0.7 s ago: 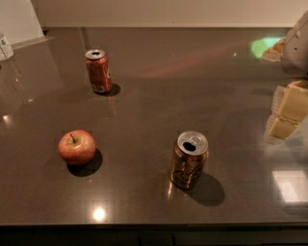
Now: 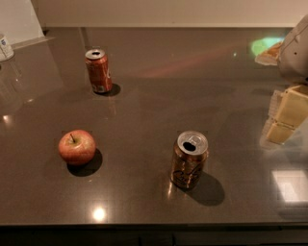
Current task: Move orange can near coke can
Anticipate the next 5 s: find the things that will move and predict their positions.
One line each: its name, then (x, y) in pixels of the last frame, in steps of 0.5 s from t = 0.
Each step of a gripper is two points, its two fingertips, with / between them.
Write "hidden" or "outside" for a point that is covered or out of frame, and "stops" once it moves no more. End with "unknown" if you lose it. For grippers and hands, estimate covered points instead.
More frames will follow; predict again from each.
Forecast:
orange can: (189, 160) (189, 160) (189, 160) (189, 160) (188, 160) (183, 150) (169, 127) (144, 100) (121, 83) (114, 78) (114, 76)
robot gripper: (256, 60)/(264, 146) (229, 78)/(243, 170) (201, 97)/(222, 193) (186, 112)/(202, 195) (177, 134)/(183, 176) (173, 126)/(176, 163) (160, 103)/(160, 138) (139, 76)/(133, 107) (115, 62)/(107, 88) (108, 59)/(100, 82) (108, 58)/(100, 80)

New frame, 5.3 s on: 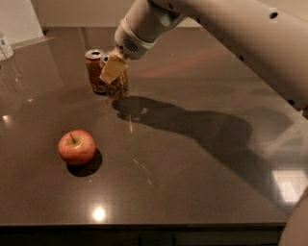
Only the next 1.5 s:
orange can: (115, 75) (117, 77) (120, 80) (121, 81)
robot gripper: (109, 58)/(101, 78) (112, 60)/(104, 80) (118, 56)/(103, 87) (122, 52)/(100, 93)

